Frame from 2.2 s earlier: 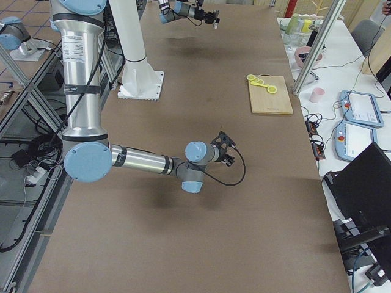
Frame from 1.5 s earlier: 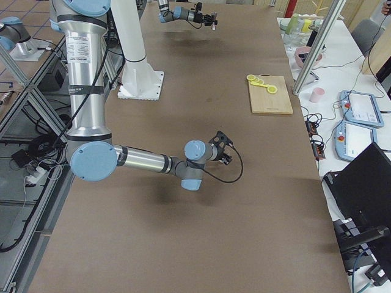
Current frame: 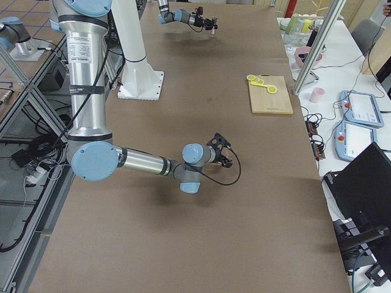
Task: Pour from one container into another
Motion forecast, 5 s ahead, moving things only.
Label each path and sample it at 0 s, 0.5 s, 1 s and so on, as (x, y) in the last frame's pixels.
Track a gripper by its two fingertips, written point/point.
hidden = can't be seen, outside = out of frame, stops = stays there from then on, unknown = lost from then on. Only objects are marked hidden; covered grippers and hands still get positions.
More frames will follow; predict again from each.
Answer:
robot's left gripper: (217, 27)/(217, 28) (218, 29)/(218, 31) (218, 30)/(218, 31) (218, 30)/(218, 32) (218, 31)/(218, 32) (218, 31)/(218, 33) (218, 32)/(218, 34) stops
robot's right gripper: (219, 150)/(231, 161) (219, 146)/(231, 158) (223, 147)/(235, 159) (224, 149)/(235, 164) (209, 163)/(217, 181) (201, 167)/(205, 186) (196, 180)/(201, 199) (196, 189)/(200, 209) (195, 189)/(198, 209) (196, 185)/(199, 206) (197, 182)/(200, 203)

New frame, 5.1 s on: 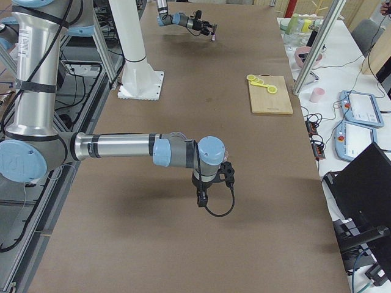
robot's left gripper: (214, 28)/(214, 34) (210, 25)/(209, 32) (206, 23)/(204, 29) (205, 18)/(202, 25) (212, 17)/(207, 24) (225, 17)/(219, 25) (242, 14)/(236, 24) (246, 14)/(240, 24) (239, 14)/(234, 20) (238, 3)/(233, 8) outside

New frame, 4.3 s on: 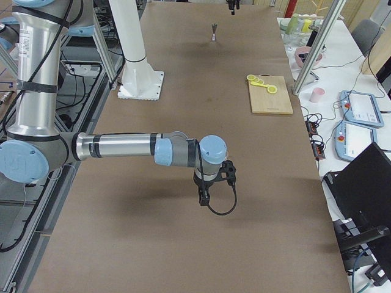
robot's left gripper: (237, 10)/(233, 15) outside outside outside stops

